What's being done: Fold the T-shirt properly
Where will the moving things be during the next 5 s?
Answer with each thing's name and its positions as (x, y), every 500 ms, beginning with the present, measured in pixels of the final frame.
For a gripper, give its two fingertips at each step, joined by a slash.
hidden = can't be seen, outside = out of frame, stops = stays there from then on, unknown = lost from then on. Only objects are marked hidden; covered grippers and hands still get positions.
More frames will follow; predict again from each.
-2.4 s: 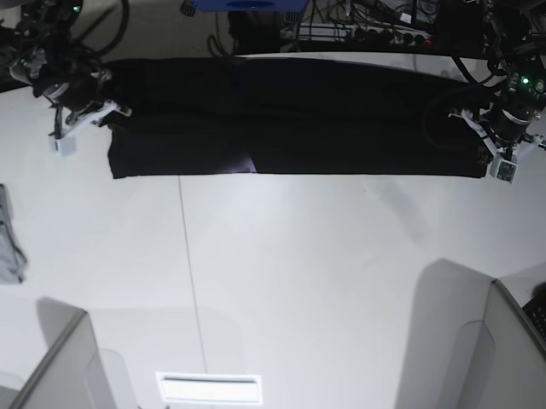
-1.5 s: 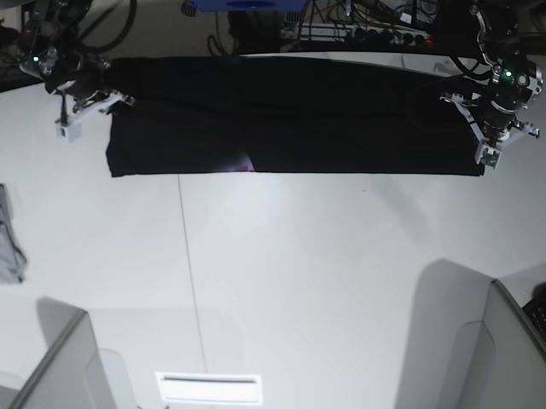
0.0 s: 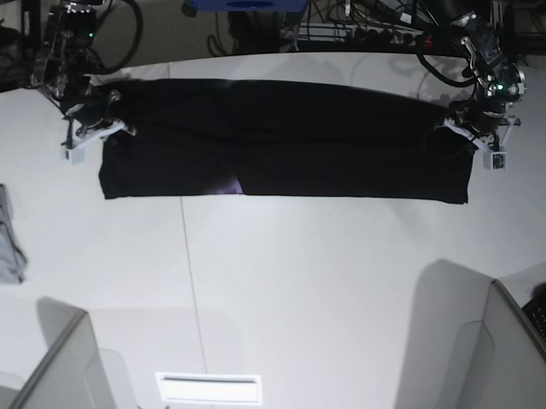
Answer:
black T-shirt with sun print: (281, 141) (281, 146) (281, 147) (281, 146) (281, 146) (285, 146) (294, 145) (281, 144) (267, 143) (262, 143) (256, 143)
robot's left gripper: (459, 154)/(459, 154) (486, 170)/(486, 170) (535, 169)/(533, 169) (482, 165)/(447, 168) (466, 168)/(445, 172) (464, 163)/(462, 163) (467, 166)/(464, 166) (422, 164)/(418, 163) (374, 155)/(370, 153) (350, 155)/(346, 154) (315, 164)/(311, 162)
robot's right gripper: (123, 149)/(123, 149) (117, 170)/(117, 170) (116, 181)/(116, 181) (135, 172)/(135, 172) (146, 171)/(146, 171) stops

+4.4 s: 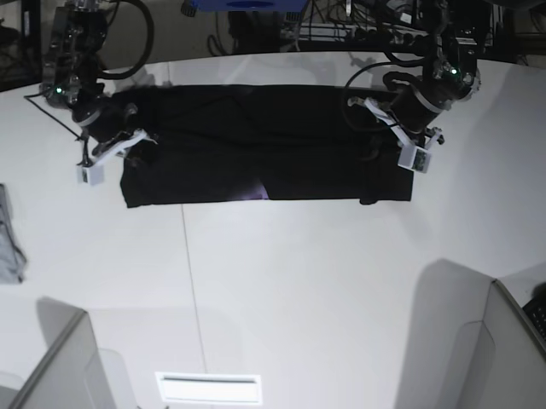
black T-shirt with sun print: (264, 143) (257, 143) (253, 143) stops
robot's left gripper: (361, 159)/(358, 158) (325, 164)/(321, 162) (303, 168)/(300, 166) (287, 162)/(284, 161) (285, 161)/(282, 159) (284, 161)/(281, 159) (284, 161)/(281, 159) (278, 164)/(252, 149) (313, 191)/(312, 191) (463, 157)/(463, 157) (441, 127)/(440, 127)
robot's right gripper: (145, 171)/(145, 171) (145, 171)/(145, 171) (144, 172)/(144, 172) (144, 173)/(144, 173) (144, 173)/(144, 172) (145, 172)/(145, 172) (145, 172)/(145, 172) (145, 172)/(145, 172) (123, 180)/(122, 180) (125, 186)/(101, 172) (130, 168)/(109, 155)

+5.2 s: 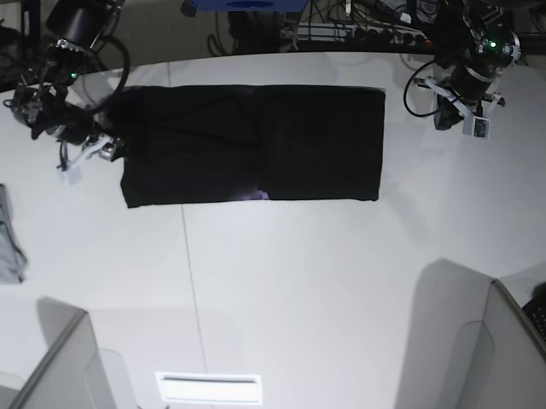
black T-shirt with sun print: (250, 143) (251, 143) (251, 143) (250, 145) (236, 153) (244, 154) (251, 155) (273, 152) (285, 151) (291, 150) (293, 149)
robot's left gripper: (437, 130)/(437, 130) (410, 132)/(410, 132) (367, 136)/(367, 136) (354, 136)/(353, 136) (337, 144)/(337, 144) (328, 144)/(328, 144) (331, 142)/(331, 142) (331, 138)/(331, 138) stops
robot's right gripper: (139, 161)/(118, 150) (165, 160)/(144, 151) (165, 159)/(148, 152) (158, 160)/(155, 158) (143, 170)/(140, 168) (157, 182)/(154, 181) (179, 187)/(175, 186) (227, 169)/(224, 169) (266, 172)/(262, 171) (289, 166)/(285, 166) (301, 165)/(296, 165)

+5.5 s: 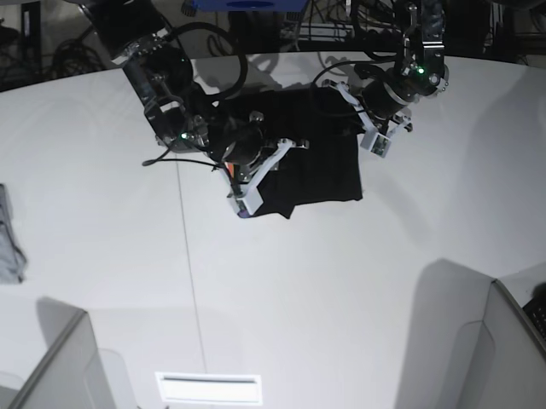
black T-shirt with sun print: (295, 148) (298, 146) (299, 147) (298, 146) (298, 146) (298, 145) (298, 144) (301, 143) (305, 143) stops
robot's left gripper: (332, 134)/(332, 134) (332, 134)/(332, 134) (332, 134)/(332, 134) (342, 131)/(342, 131) (430, 111)/(430, 111) (488, 101)/(488, 101) (488, 102)/(488, 102) (488, 102)/(488, 102) (479, 103)/(479, 103) (422, 149)/(387, 140) (367, 150)/(336, 148)
robot's right gripper: (294, 169)/(290, 169) (306, 169)/(302, 169) (318, 164)/(313, 164) (307, 162)/(303, 162) (321, 165)/(291, 162) (349, 161)/(317, 162) (365, 163)/(333, 165) (383, 148)/(351, 154) (308, 181)/(308, 181) (177, 195)/(177, 195) (135, 178)/(135, 178)

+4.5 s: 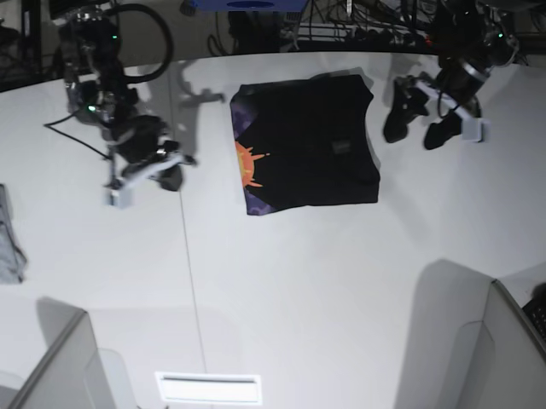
black T-shirt with sun print: (305, 143) (305, 143) (306, 141) (310, 141) (317, 138) (305, 145) (297, 143) (277, 153) (257, 142) (256, 139) (254, 137)
robot's left gripper: (422, 149)/(387, 140) (367, 150)/(336, 148) (337, 147)/(332, 147) (345, 145)/(341, 145) (349, 152)/(344, 149) (329, 170)/(325, 164) (309, 180)/(309, 173) (278, 185)/(278, 179) (253, 166)/(254, 161) (254, 164)/(255, 158) (250, 162)/(252, 156)
robot's right gripper: (177, 195)/(177, 195) (135, 178)/(135, 178) (134, 179)/(134, 178) (133, 179)/(133, 179) (87, 148)/(87, 148) (91, 127)/(91, 127) (105, 109)/(105, 109) (108, 97)/(108, 97) stops

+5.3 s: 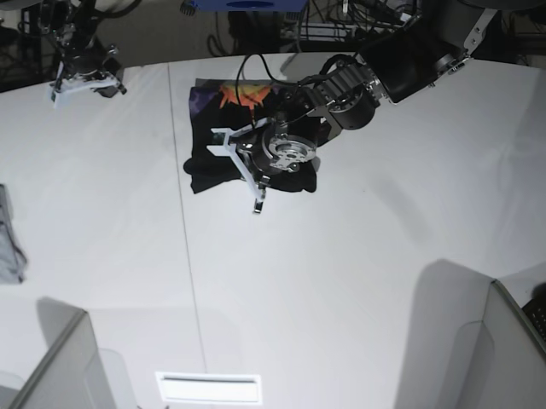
black T-shirt with sun print: (253, 135) (253, 142) (258, 152) (261, 158) stops
robot's left gripper: (250, 161)/(251, 156) (247, 179)/(254, 158) (248, 200)/(257, 176) (235, 209)/(244, 184) (237, 225)/(248, 198) (232, 249)/(244, 213) (232, 277)/(236, 238) (282, 212)/(282, 212) (320, 135)/(320, 135) (347, 54)/(347, 54) outside
robot's right gripper: (107, 96)/(107, 96) (107, 98)/(107, 98) (107, 98)/(107, 98) (107, 103)/(107, 103) (106, 107)/(105, 107) (105, 108)/(105, 108) (101, 110)/(101, 110) (83, 128)/(83, 128) (81, 112)/(80, 112) (69, 44)/(69, 44) outside

